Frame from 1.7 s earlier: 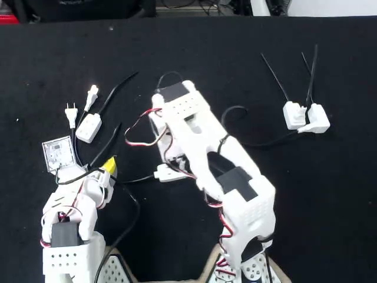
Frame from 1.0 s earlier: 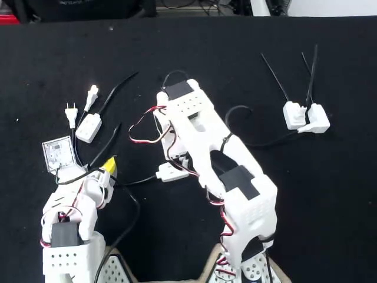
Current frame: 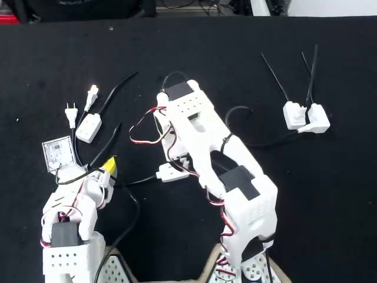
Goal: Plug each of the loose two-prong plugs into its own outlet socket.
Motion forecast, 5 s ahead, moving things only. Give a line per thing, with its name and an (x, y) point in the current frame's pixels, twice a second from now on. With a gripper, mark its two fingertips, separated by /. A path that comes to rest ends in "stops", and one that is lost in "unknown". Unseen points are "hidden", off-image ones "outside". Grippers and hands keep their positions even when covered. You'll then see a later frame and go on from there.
left gripper: (109, 159)/(114, 156) (109, 159)/(114, 156) (109, 159)/(114, 156) (109, 159)/(114, 156) (109, 159)/(114, 156) (109, 159)/(114, 156) (93, 153)/(111, 147) (97, 140)/(125, 135) (106, 141)/(133, 139) (110, 146)/(137, 147) (112, 148)/(138, 150)
right gripper: (181, 167)/(187, 157) (177, 168)/(182, 157) (175, 168)/(180, 157) (189, 165)/(195, 155) (204, 160)/(210, 150) (209, 159)/(215, 149) (199, 162)/(206, 153) (167, 178)/(174, 168) (158, 181)/(164, 172) stops

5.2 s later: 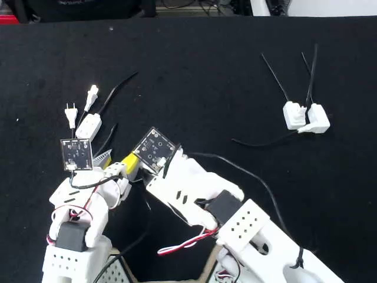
white two-prong plug with black cord: hidden hidden hidden hidden hidden hidden hidden (185, 154) (181, 157) (181, 157) (179, 160)
left gripper: (112, 149)/(138, 150) (112, 149)/(138, 150) (112, 149)/(138, 150) (103, 148)/(130, 144) (79, 155)/(104, 145) (69, 159)/(93, 147) stops
right gripper: (156, 180)/(163, 170) (156, 179)/(163, 170) (156, 179)/(163, 170) (157, 179)/(164, 170) (170, 167)/(178, 159) (178, 154)/(185, 144) (180, 152)/(186, 142) (182, 159)/(188, 149) (178, 162)/(184, 152) (178, 162)/(184, 152) (176, 164)/(182, 154)

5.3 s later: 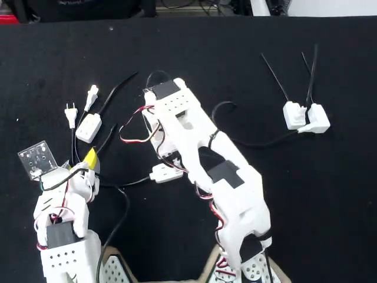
white outlet socket with black cord: (167, 172) (166, 171) (165, 170) (173, 164) (215, 136) (256, 108) (274, 112) hidden (279, 114) stops
white two-prong plug with black cord: (177, 162) hidden hidden hidden hidden hidden hidden hidden (285, 117) stops
white outlet socket with inserted plug: (295, 115) (295, 115) (295, 115) (295, 115) hidden hidden hidden (305, 111) hidden (305, 111) (305, 111)
left gripper: (69, 160)/(93, 147) (69, 160)/(93, 147) (69, 160)/(93, 147) (69, 160)/(93, 147) (69, 160)/(93, 147) (69, 160)/(93, 147) (69, 160)/(93, 147) (69, 160)/(93, 147) (69, 160)/(93, 147) (69, 159)/(94, 148) (67, 166)/(91, 161)
right gripper: (174, 166)/(180, 156) (175, 166)/(179, 156) (175, 166)/(178, 155) (184, 161)/(186, 150) (225, 136)/(230, 127) (266, 110)/(274, 103) (280, 119)/(289, 111) (278, 116)/(297, 108) (281, 101)/(302, 96) (248, 121)/(266, 117) (221, 147)/(236, 142)

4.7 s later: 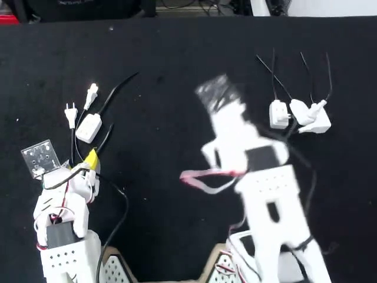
white outlet socket with black cord: hidden hidden hidden (64, 192) (64, 192) (64, 192) (69, 182) (108, 140) (147, 158) (148, 158) (156, 159)
left gripper: (70, 159)/(94, 148) (65, 170)/(89, 170) (60, 181)/(83, 192) (55, 191)/(79, 213) (52, 189)/(75, 211) (54, 192)/(65, 208) (59, 183)/(70, 197) (99, 146)/(114, 155) (141, 159)/(158, 165) (101, 151)/(117, 155) (104, 146)/(119, 149)
right gripper: (224, 141)/(240, 136) (219, 151)/(234, 146) (215, 161)/(227, 156) (211, 169)/(221, 164) (211, 170)/(221, 165) (211, 170)/(221, 166) (211, 170)/(221, 166) (235, 158)/(246, 156) (240, 157)/(251, 156) stops

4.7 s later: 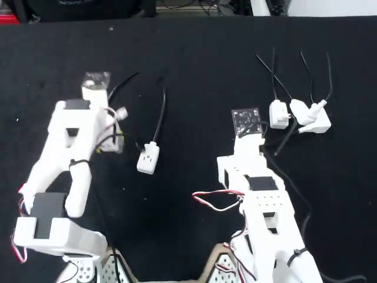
white outlet socket with black cord: (148, 159) (162, 159) (175, 160) (188, 158) (197, 155) (197, 155) (197, 155) (197, 155) (197, 156) (199, 160) (201, 163)
left gripper: (85, 149)/(100, 152) (116, 144)/(131, 147) (147, 140)/(161, 143) (169, 136)/(184, 139) (178, 129)/(194, 134) (161, 120)/(178, 123) (162, 130)/(179, 133) (179, 139)/(195, 142) (177, 140)/(192, 143) (167, 143)/(179, 147) (157, 146)/(165, 150)
right gripper: (240, 157)/(251, 156) (240, 157)/(251, 156) (240, 157)/(251, 156) (246, 156)/(256, 155) (253, 153)/(263, 153) (253, 153)/(263, 153) (254, 153)/(264, 153) (258, 153)/(269, 154) (263, 151)/(274, 152) stops

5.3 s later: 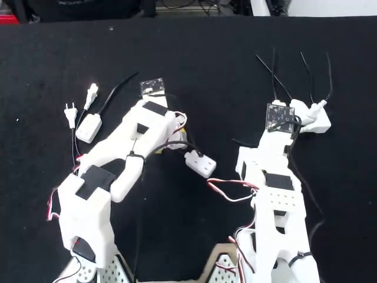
white outlet socket with black cord: (201, 164) (185, 174) (176, 178) stops
white two-prong plug with black cord: (71, 116) (71, 116) hidden hidden (71, 116) (71, 116) (61, 111) (71, 117) hidden (196, 191) (197, 193)
left gripper: (153, 147)/(160, 152) (122, 153)/(133, 157) (98, 134)/(117, 136) (76, 115)/(94, 115) (63, 111)/(82, 109) (64, 111)/(82, 108) (56, 109)/(68, 107) (66, 113)/(78, 113) (159, 154)/(171, 160) (192, 185)/(212, 196) (128, 159)/(160, 162)
right gripper: (263, 151)/(274, 152) (263, 151)/(274, 152) (263, 151)/(274, 152) (263, 151)/(274, 152) (263, 151)/(274, 152) (263, 151)/(274, 152) (263, 151)/(274, 152) (265, 148)/(275, 149) (286, 156)/(297, 159) (289, 163)/(300, 165) (237, 167)/(248, 166)

